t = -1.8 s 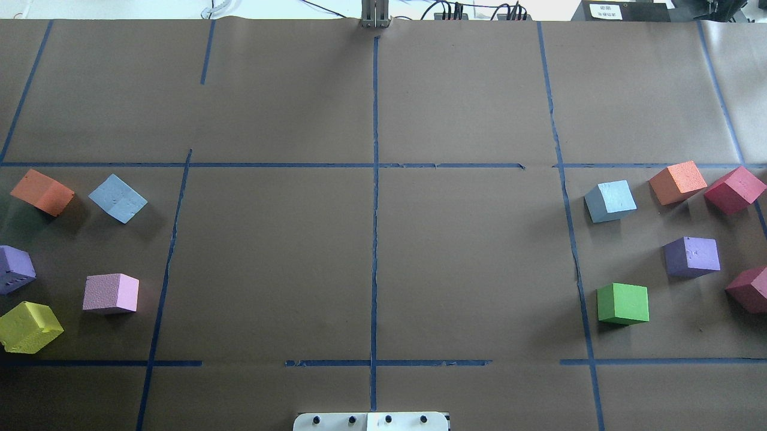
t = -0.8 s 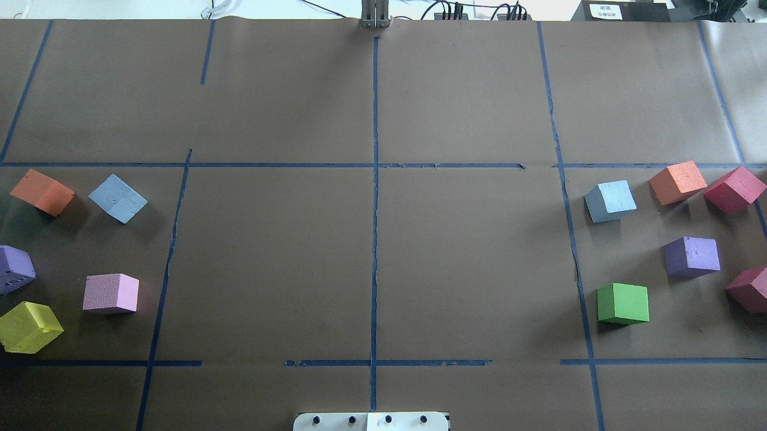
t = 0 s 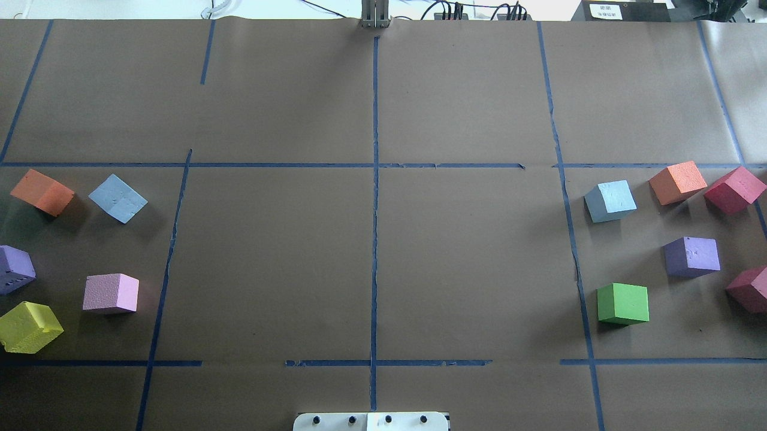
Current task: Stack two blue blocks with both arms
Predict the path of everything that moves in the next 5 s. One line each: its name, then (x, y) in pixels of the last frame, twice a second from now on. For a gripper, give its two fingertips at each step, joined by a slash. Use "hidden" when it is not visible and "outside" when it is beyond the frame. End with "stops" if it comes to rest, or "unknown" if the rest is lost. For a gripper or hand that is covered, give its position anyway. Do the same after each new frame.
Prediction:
light blue block: (610, 201) (610, 201) (610, 201) (610, 201) (610, 201) (610, 201) (610, 201) (589, 198) (541, 196) (420, 202) (403, 209)
robot's right gripper: outside (715, 154)/(759, 150) (627, 158)/(670, 151) (601, 166)/(640, 162) (604, 180)/(644, 177) (597, 189)/(636, 184) (596, 201)/(634, 196) (587, 199)/(610, 196) (499, 196)/(523, 193) (403, 200)/(428, 201) (373, 211)/(398, 212)

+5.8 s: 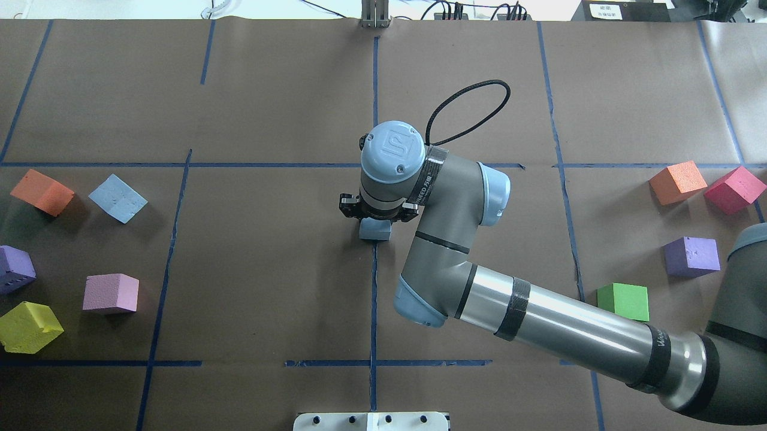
light blue block: (117, 199) (117, 199) (117, 199) (117, 199) (117, 199) (117, 199) (117, 199) (117, 199) (118, 198) (121, 195) (179, 194)
robot's left gripper: outside outside outside outside (26, 164)/(58, 187) (74, 178)/(101, 203) (88, 190)/(115, 214) (97, 189)/(124, 212) (102, 189)/(128, 212) (110, 192)/(130, 209) (147, 169)/(168, 178)
robot's right gripper: (369, 219)/(394, 221) (362, 217)/(401, 219) (373, 192)/(418, 196) (476, 152)/(524, 156) (593, 146)/(640, 144) (617, 153)/(664, 149) stops

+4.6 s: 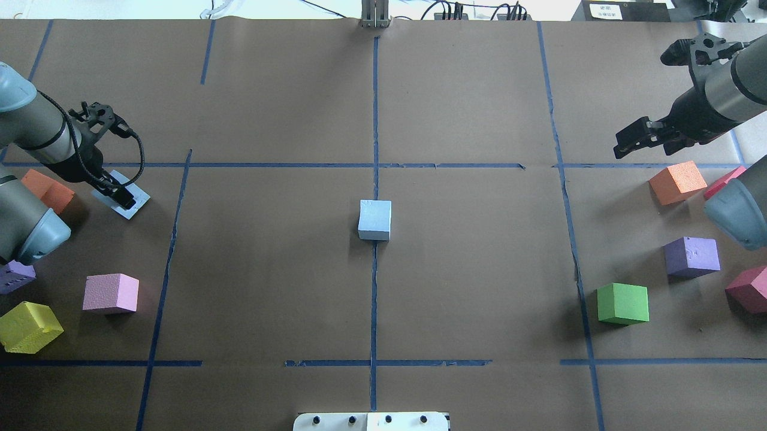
light blue block: (121, 194) (191, 194) (261, 194) (354, 204) (373, 209) stops
robot's left gripper: (113, 192)/(131, 206) (164, 166)/(186, 174) (276, 196)/(302, 201) (347, 205)/(373, 208) (363, 216)/(389, 219) (364, 217)/(390, 219) (364, 212)/(389, 215) (361, 213)/(386, 215) (363, 212)/(388, 215) (354, 207)/(401, 212) (344, 180)/(393, 184)
robot's right gripper: (618, 154)/(665, 150) (622, 157)/(669, 153) (625, 159)/(673, 155) (630, 163)/(677, 160) stops

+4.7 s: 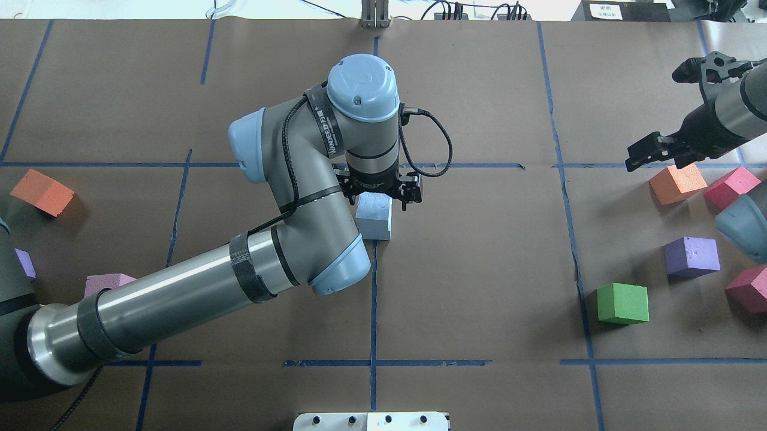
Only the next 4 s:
robot's left gripper: (355, 201)/(402, 206) (310, 167)/(360, 172) (161, 148)/(206, 165) outside/(24, 148) outside outside outside outside outside
robot's right gripper: (631, 166)/(677, 163) (631, 166)/(678, 162) (666, 156)/(712, 151) (747, 153)/outside outside outside stops

